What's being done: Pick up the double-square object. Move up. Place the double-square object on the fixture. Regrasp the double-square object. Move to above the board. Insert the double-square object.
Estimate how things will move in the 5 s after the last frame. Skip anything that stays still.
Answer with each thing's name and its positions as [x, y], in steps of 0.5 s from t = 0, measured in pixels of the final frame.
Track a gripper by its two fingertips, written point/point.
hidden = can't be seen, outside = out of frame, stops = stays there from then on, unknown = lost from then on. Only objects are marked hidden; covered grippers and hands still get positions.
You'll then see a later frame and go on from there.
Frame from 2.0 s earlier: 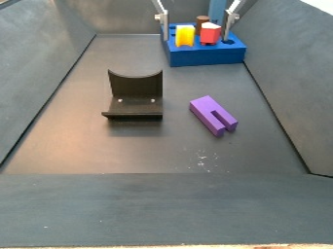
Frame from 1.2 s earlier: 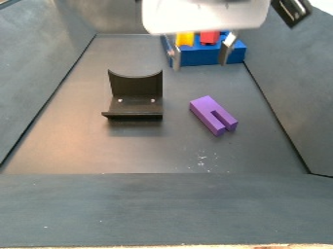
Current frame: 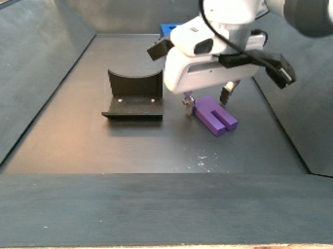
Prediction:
purple double-square block: [213, 115] [215, 115] [217, 115] [217, 112] [219, 103] [225, 81] [229, 62] [239, 36] [206, 3] hidden hidden
gripper: [191, 112]/[220, 104] [199, 111]/[212, 107] [199, 111]/[212, 107] [199, 111]/[212, 107] [200, 97]/[214, 94] [202, 81]/[217, 77] [206, 58]/[222, 55] [211, 33]/[227, 32] outside/[205, 0] outside outside

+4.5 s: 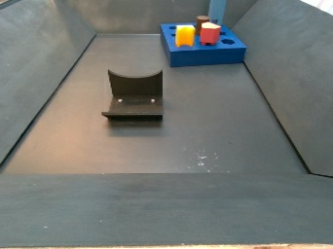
purple double-square block: hidden hidden hidden [132, 33] [134, 55] [135, 76] [135, 84] [135, 87] [135, 90] stops
gripper: outside outside [135, 23]/[155, 24] [123, 23]/[143, 23] [125, 26]/[145, 26] [126, 60]/[144, 59] [126, 78]/[142, 78] [116, 78]/[152, 77] [110, 57]/[150, 56] [106, 29]/[149, 27] [109, 7]/[152, 5]

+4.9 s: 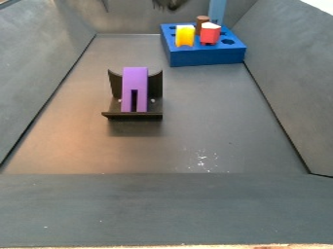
purple double-square block: [135, 90] [135, 90] [135, 90] [135, 90] [135, 90] [135, 90] [135, 90] [135, 90] [135, 90] [133, 87] [125, 71]
gripper: [109, 7]/[152, 5] [109, 9]/[152, 5] [108, 11]/[152, 7] [109, 10]/[154, 7] [109, 8]/[156, 6] [108, 6]/[156, 4] [113, 26]/[158, 23] [117, 55]/[158, 53] [119, 76]/[157, 74] [118, 85]/[155, 82] [122, 74]/[139, 73]

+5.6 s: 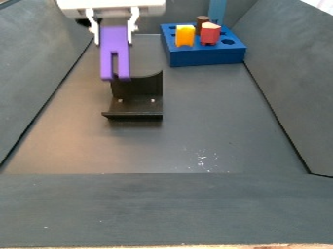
purple double-square block: [115, 53] [100, 27] [85, 1] hidden hidden hidden hidden hidden [179, 1] [180, 10] [181, 18]
gripper: [104, 40]/[123, 40] [88, 7]/[110, 6] outside outside outside outside outside outside outside [174, 5]/[186, 3] [174, 14]/[185, 12]

